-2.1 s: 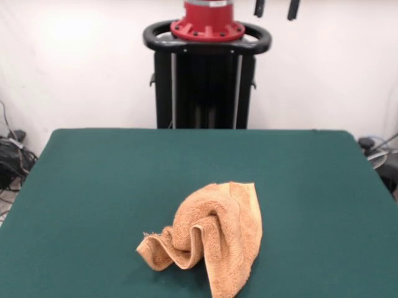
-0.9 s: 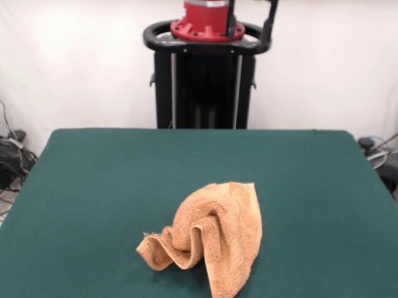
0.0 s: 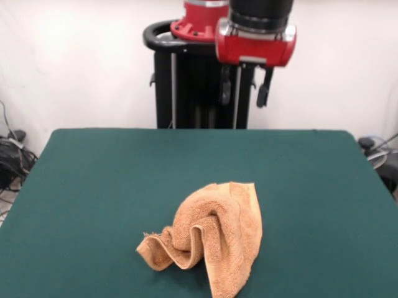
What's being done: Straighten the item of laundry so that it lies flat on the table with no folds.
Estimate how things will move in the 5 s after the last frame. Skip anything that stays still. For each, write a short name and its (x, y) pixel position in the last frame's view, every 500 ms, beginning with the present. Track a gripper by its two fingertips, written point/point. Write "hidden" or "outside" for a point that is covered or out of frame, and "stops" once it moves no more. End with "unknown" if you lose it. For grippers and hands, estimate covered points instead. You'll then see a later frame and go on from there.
gripper: (258, 102)/(233, 100) (256, 139)/(230, 137) (253, 163)/(227, 161) (237, 174)/(211, 172) (208, 186)/(182, 183) (205, 199)/(179, 196) (211, 211)/(185, 209) (218, 218)/(193, 216) (215, 216)/(190, 214) (211, 217)/(187, 213) (199, 219)/(175, 215)

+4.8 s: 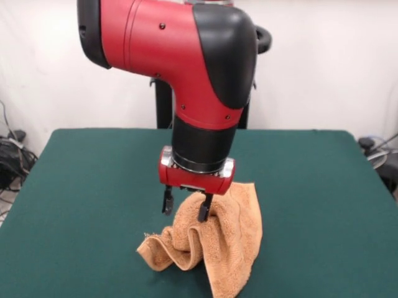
gripper: (200, 218)/(176, 214) (192, 221)/(168, 216) (187, 222)/(164, 216) (191, 225)/(167, 219) (181, 243)/(157, 236) (172, 253)/(149, 244) (171, 254)/(148, 245) (162, 253)/(139, 244) (157, 249)/(135, 240) (160, 240)/(138, 231) (163, 239)/(142, 229)

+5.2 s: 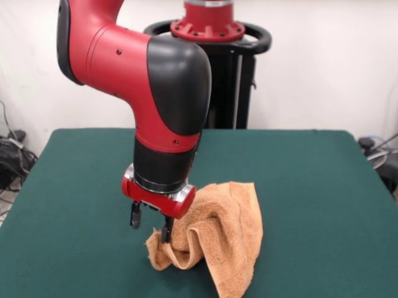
orange towel: (215, 233) (215, 233) (218, 234) (220, 234) (220, 233) (221, 231) (221, 218) (222, 182) (237, 143) (259, 115) (292, 119)
gripper: (164, 238)/(143, 229) (167, 242)/(146, 232) (175, 245)/(154, 235) (170, 243)/(164, 241) (168, 240)/(168, 240) (173, 235)/(173, 235) (193, 170)/(193, 170) (209, 98)/(209, 98) (244, 7)/(244, 7) outside outside

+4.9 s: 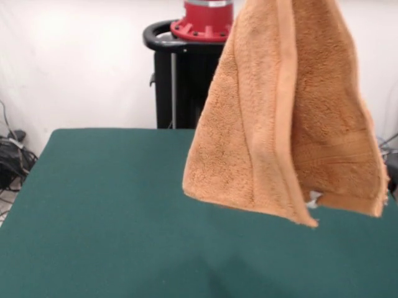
orange towel: (288, 115) (310, 138) (310, 168) (305, 196) (279, 217) (249, 215) (236, 195) (223, 161) (221, 154) (233, 155) (268, 146)
gripper: outside outside outside (312, 38)/(312, 38) (269, 79)/(269, 79) (232, 81)/(232, 81) (224, 50)/(224, 50) (221, 28)/(221, 28) (221, 37)/(221, 37) (239, 39)/(239, 39) outside

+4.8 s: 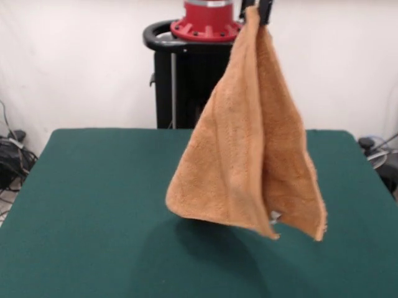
orange towel: (250, 145) (294, 147) (342, 173) (372, 209) (379, 247) (366, 268) (327, 269) (298, 260) (288, 250) (282, 242) (251, 233)
gripper: (268, 12)/(268, 12) outside outside outside outside (389, 149)/(389, 149) (315, 184)/(315, 184) (248, 137)/(248, 137) (237, 124)/(237, 124) (238, 126)/(238, 126) (230, 113)/(230, 113)

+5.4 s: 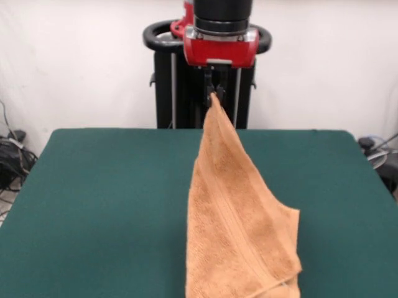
orange towel: (236, 220) (223, 207) (212, 194) (206, 181) (203, 192) (201, 207) stops
gripper: (218, 103)/(218, 103) (205, 93)/(205, 93) (193, 77)/(193, 77) (195, 64)/(195, 64) (210, 64)/(189, 62) (211, 64)/(190, 62) (238, 72)/(216, 71) (273, 87)/(250, 88) (271, 125)/(248, 127) (261, 154)/(238, 155) (262, 170)/(240, 172)

